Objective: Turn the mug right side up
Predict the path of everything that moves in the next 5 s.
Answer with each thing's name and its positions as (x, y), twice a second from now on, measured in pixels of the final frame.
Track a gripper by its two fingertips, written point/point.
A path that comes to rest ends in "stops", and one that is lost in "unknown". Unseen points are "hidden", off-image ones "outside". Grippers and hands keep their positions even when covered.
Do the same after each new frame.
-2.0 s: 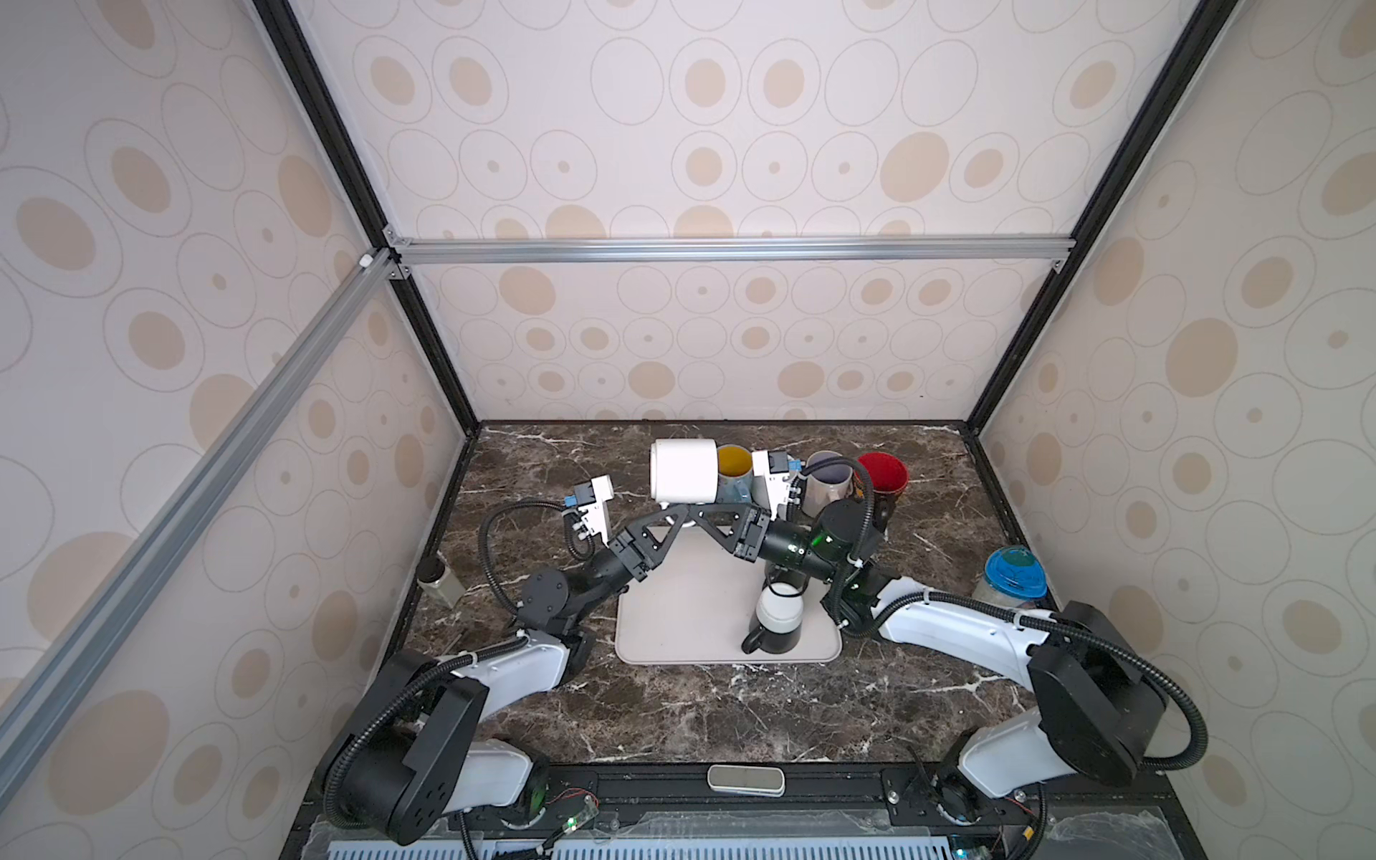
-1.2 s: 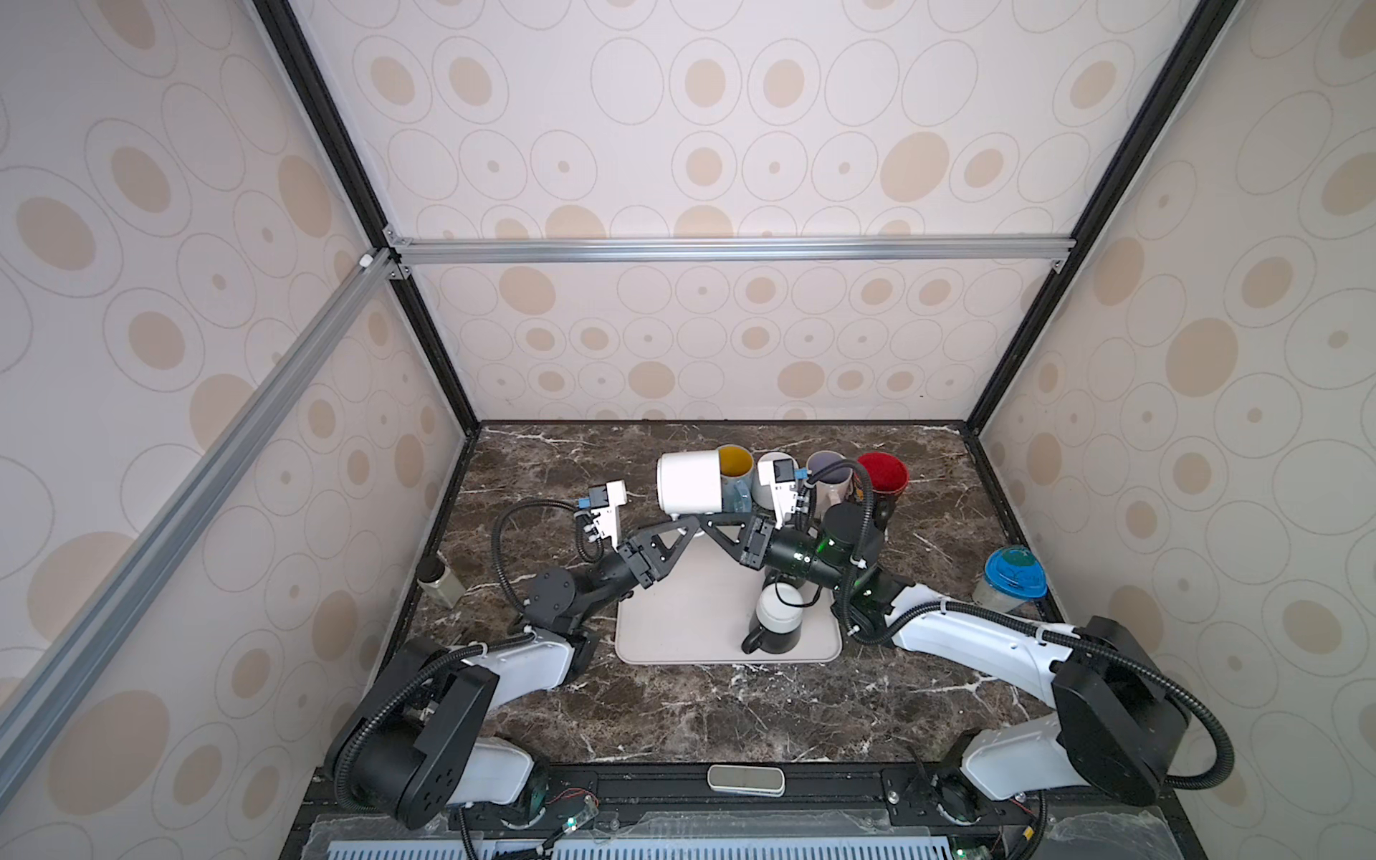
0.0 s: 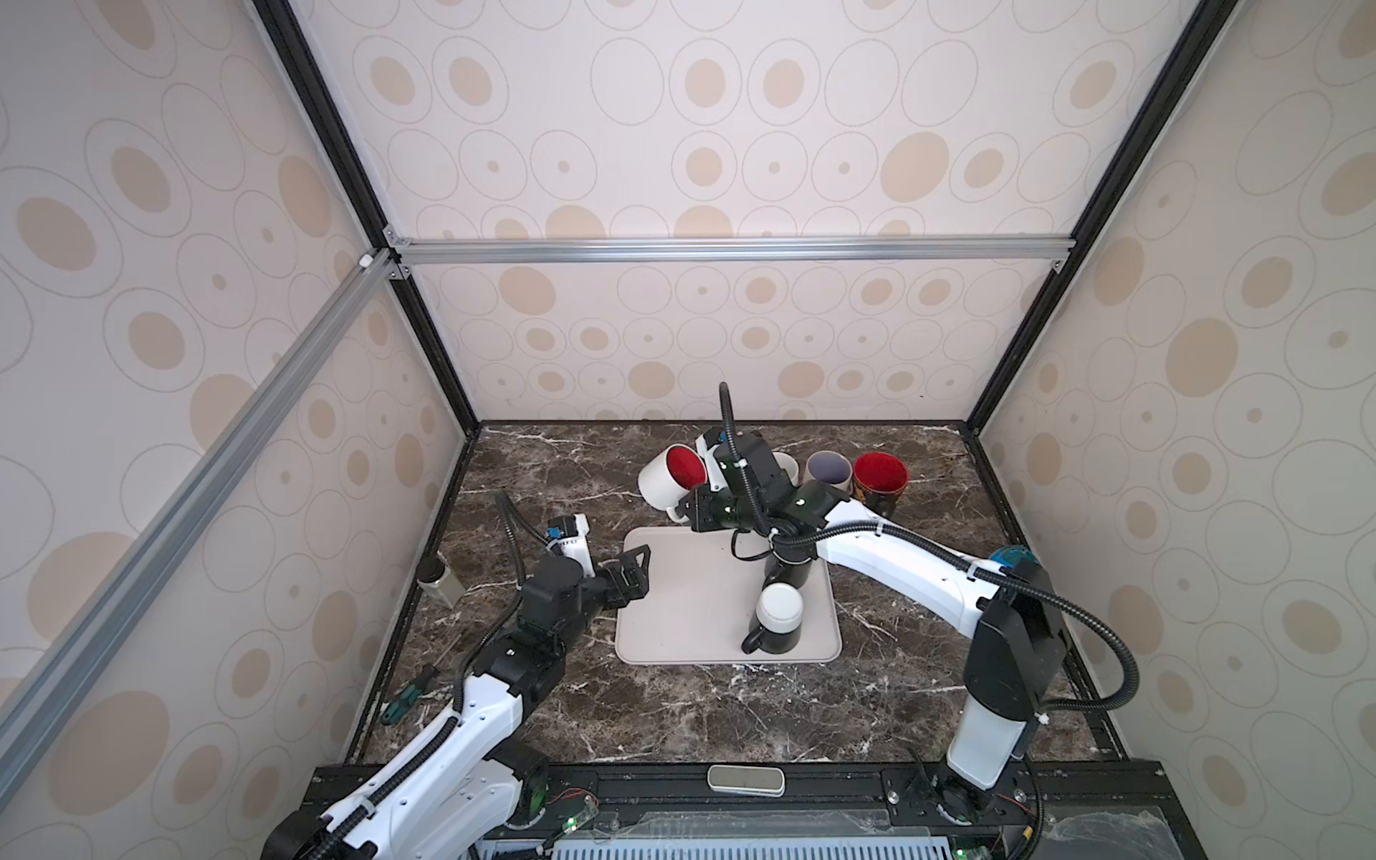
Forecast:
robot's left gripper: (598, 558)/(648, 549) (610, 566)/(661, 565) (613, 565)/(665, 566) (614, 566)/(666, 567) (615, 566)/(668, 567) (615, 565)/(669, 566) (615, 566)/(668, 567) (615, 572)/(668, 574) (636, 592)/(685, 600) (629, 604)/(678, 611) (624, 603)/(674, 610)
robot's right gripper: (677, 499)/(683, 498) (680, 482)/(686, 482) (682, 476)/(688, 475) (686, 488)/(692, 488) (690, 493)/(695, 492) (689, 495)/(699, 493) (685, 502)/(704, 498) (702, 499)/(723, 493) (757, 557)/(778, 552) (738, 605)/(762, 605) (727, 629)/(751, 635)

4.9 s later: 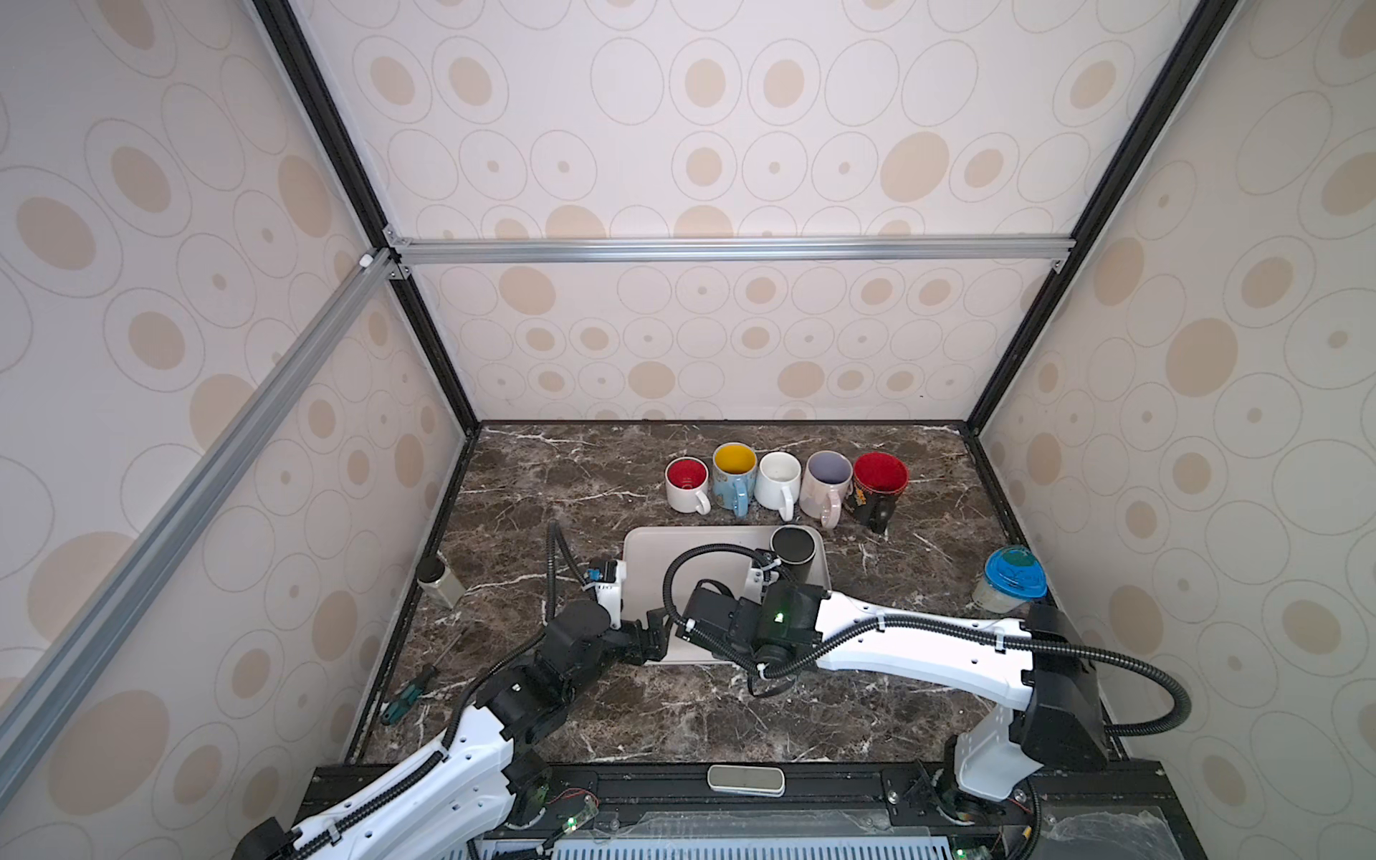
black and white mug: hidden hidden hidden hidden hidden hidden hidden (776, 589) (734, 543) (685, 518) (694, 514)
robot's left gripper: (624, 604)/(674, 610) (626, 603)/(676, 610) (630, 605)/(679, 612) (631, 604)/(680, 611) (631, 602)/(680, 609) (632, 602)/(681, 609) (633, 601)/(682, 608) (630, 600)/(680, 607) (631, 601)/(680, 607) (636, 580)/(678, 589) (647, 573)/(676, 587)
robot's right gripper: (725, 630)/(749, 635) (725, 629)/(748, 637) (746, 636)/(766, 648) (743, 626)/(762, 638) (757, 631)/(774, 640) (767, 636)/(786, 641) (771, 638)/(777, 639) (781, 624)/(787, 624) (735, 576)/(741, 574) (684, 547)/(688, 546) (692, 549)/(694, 547)

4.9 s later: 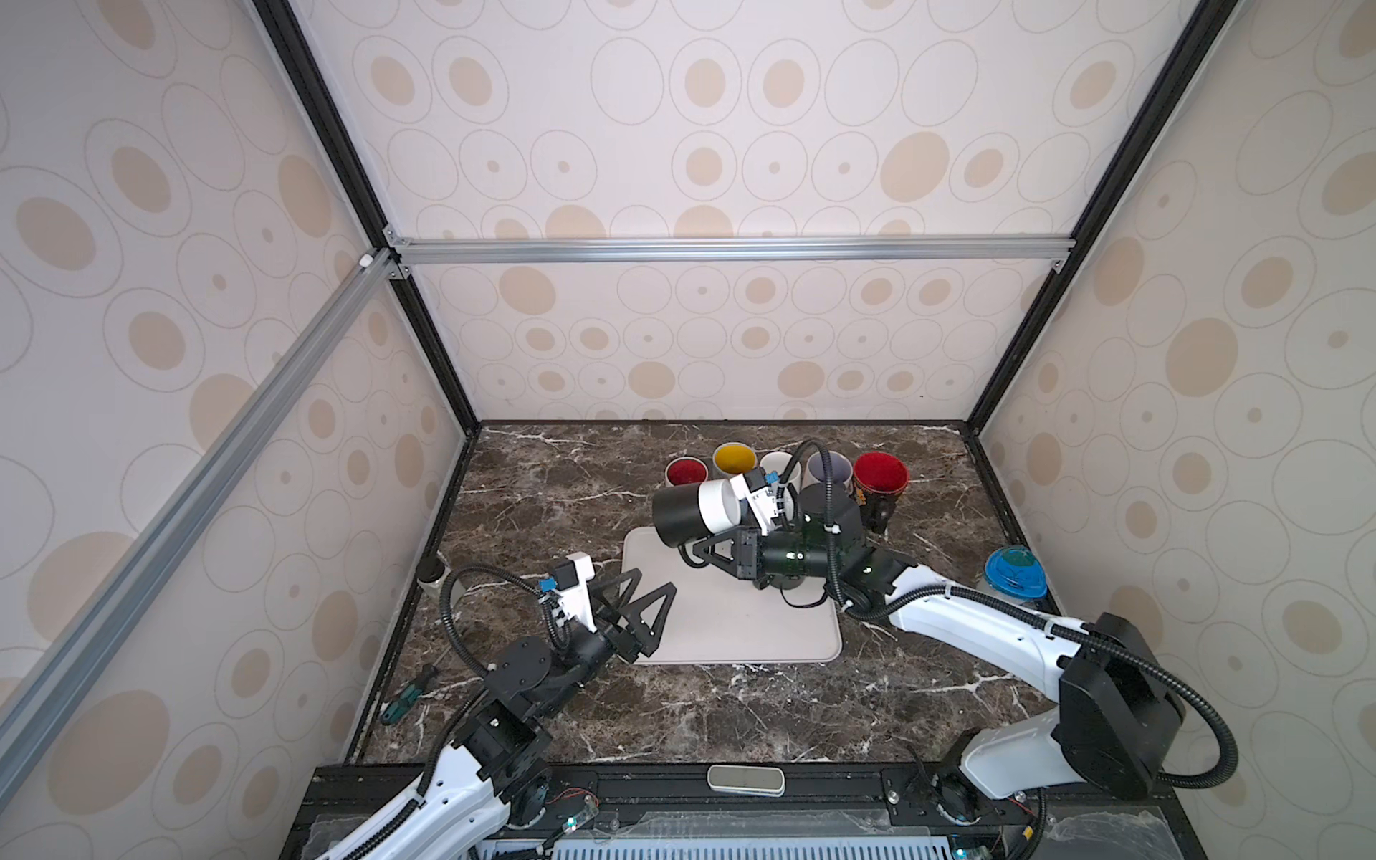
black and white mug: (694, 514) (692, 514) (685, 514) (674, 525) (667, 527) (658, 519) (655, 512) (652, 497) (649, 482) (630, 469) (632, 462)
robot's left gripper: (641, 573)/(673, 587) (658, 564)/(668, 574) (661, 561)/(665, 569) (662, 561)/(664, 565) (662, 562)/(664, 566) (659, 558)/(659, 559) (658, 555)/(659, 556) (655, 547)/(656, 548) (643, 517)/(647, 519) (620, 494)/(629, 493) (627, 490)/(636, 489)
robot's right gripper: (692, 548)/(695, 548) (691, 553)/(691, 552) (684, 555)/(684, 554) (675, 570)/(675, 568) (669, 575)/(669, 573) (658, 566)/(658, 564) (656, 566)/(656, 561) (664, 578)/(667, 572) (679, 594)/(685, 588) (721, 558)/(737, 552) (765, 537)/(785, 532)

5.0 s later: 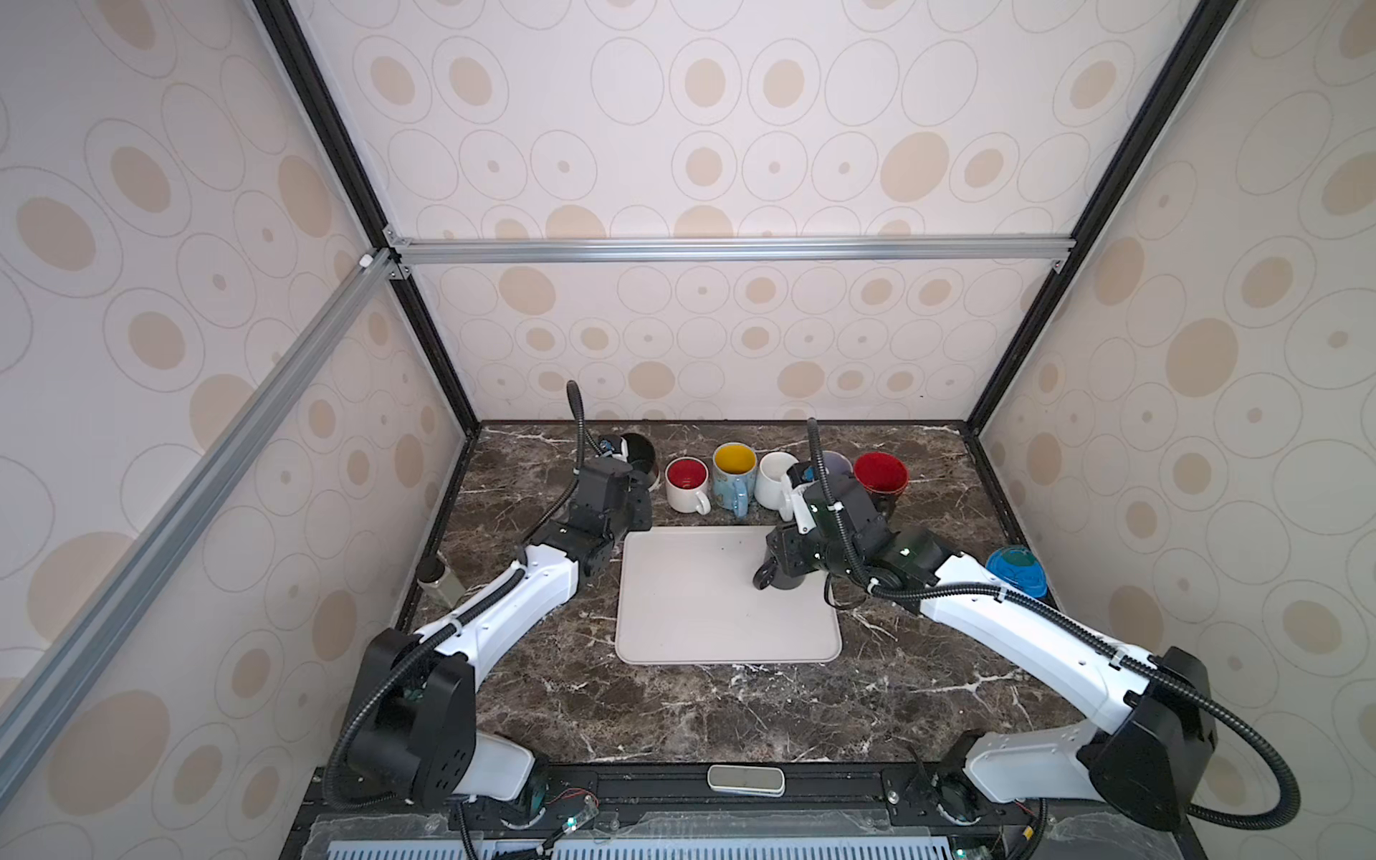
robot's left gripper: (627, 490)/(636, 489) (637, 489)/(646, 489) (639, 507)/(647, 507) (639, 507)/(648, 508) (634, 497)/(657, 496) (613, 468)/(664, 465) (640, 536)/(689, 537) (649, 557)/(693, 559) stops
robot's right gripper: (765, 537)/(785, 532) (780, 540)/(800, 536) (779, 541)/(798, 538) (769, 553)/(790, 553) (765, 556)/(786, 557) (792, 554)/(816, 561) (799, 572)/(818, 580) (778, 580)/(797, 590) (748, 561)/(774, 576) (751, 558)/(777, 574) (770, 574)/(795, 588)

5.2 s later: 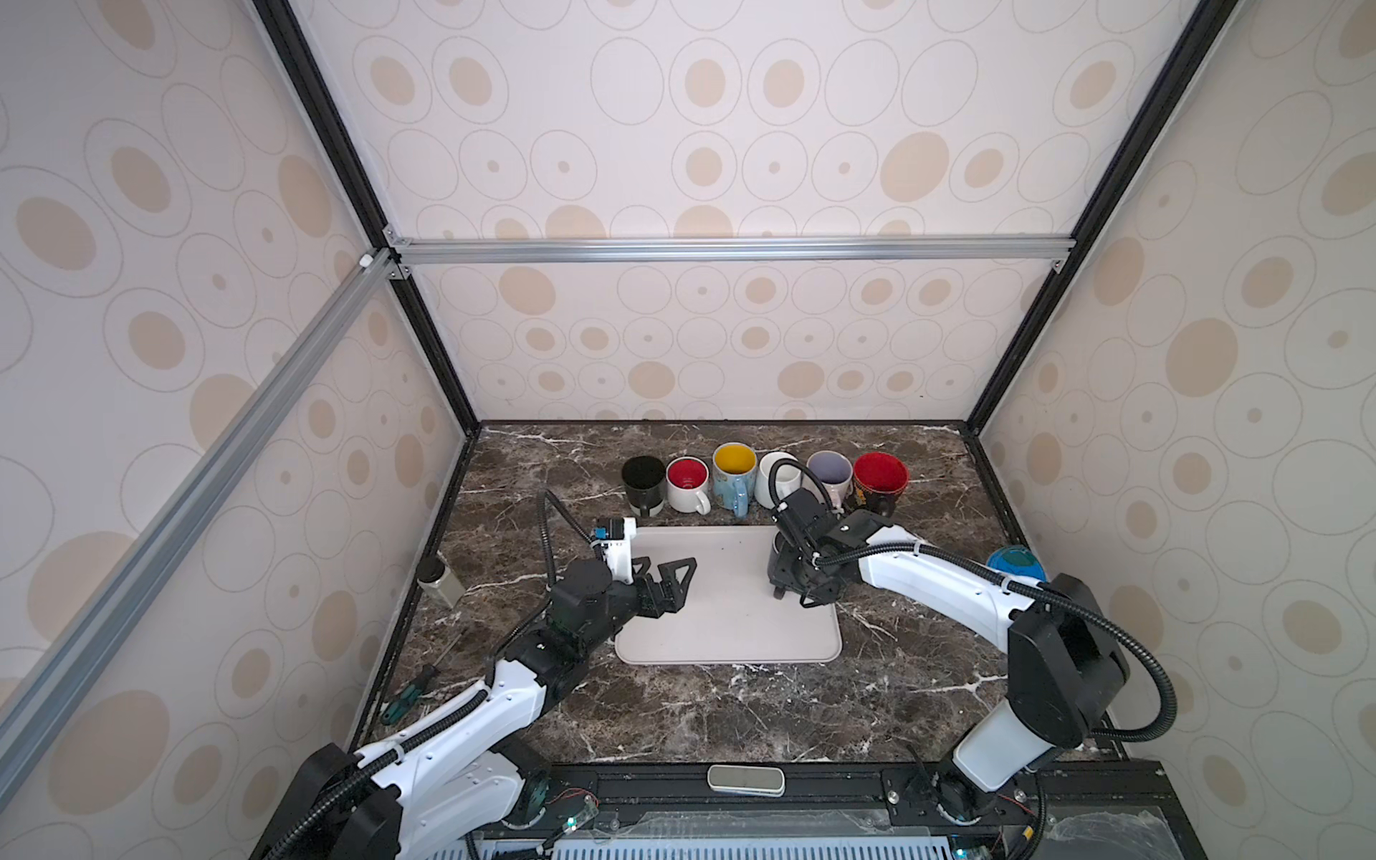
dark gray mug: (791, 561) (791, 561) (787, 557) (773, 558) (739, 553) (716, 510) (698, 511) (682, 531) (677, 527) (664, 527) (648, 508)
robot's left gripper: (651, 561)/(694, 563) (648, 569)/(691, 571) (652, 571)/(695, 574) (653, 572)/(695, 575) (654, 576)/(691, 581) (670, 570)/(680, 582) (685, 569)/(683, 574) (683, 563)/(681, 567) (683, 557)/(681, 559) (680, 555)/(679, 556) (657, 541)/(657, 542)
robot's right gripper: (775, 574)/(800, 586) (775, 573)/(799, 580) (783, 569)/(789, 570) (776, 576)/(782, 577) (745, 570)/(750, 571) (732, 537)/(733, 537) (723, 535)/(722, 535) (708, 570)/(707, 570) (700, 568)/(699, 567) (687, 566)/(686, 565) (675, 580)/(676, 579)

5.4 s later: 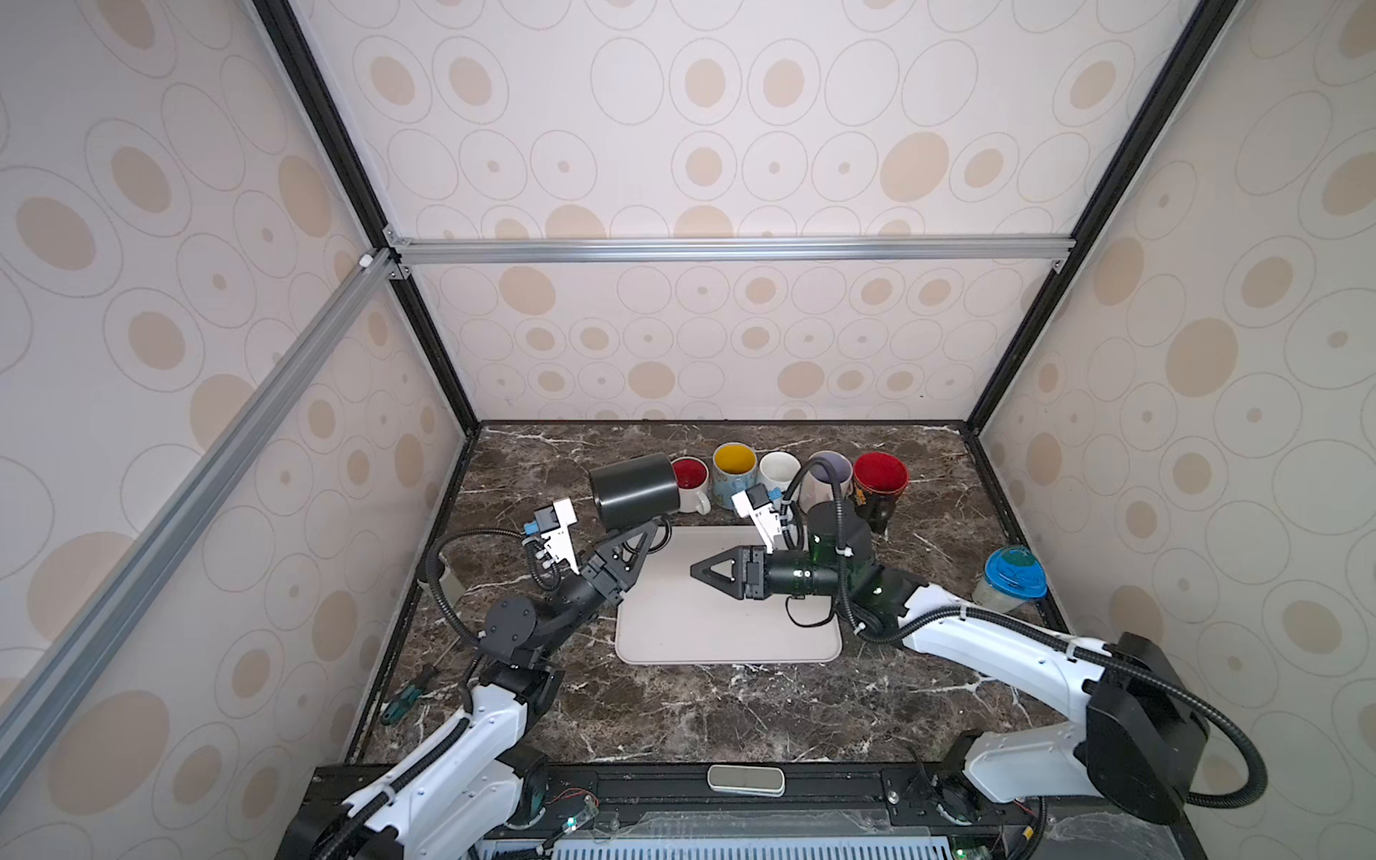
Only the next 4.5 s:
dark gray mug: (634, 492) (606, 501) (587, 473) (589, 469) (594, 481) (601, 489) stops
robot's left gripper: (649, 522)/(652, 524) (608, 529)/(618, 528) (583, 508)/(594, 507) (575, 507)/(585, 506) (590, 514)/(599, 513) (600, 518)/(609, 517) (592, 505)/(621, 503) (537, 486)/(595, 476) (498, 554)/(559, 543) (493, 545)/(554, 533)
robot's right gripper: (690, 572)/(697, 569) (735, 555)/(756, 550) (762, 554)/(785, 547) (768, 555)/(791, 548) (770, 560)/(793, 552) (769, 563)/(792, 557) (771, 568)/(794, 561) (789, 559)/(814, 553) (796, 561)/(824, 554) (847, 540)/(884, 534)

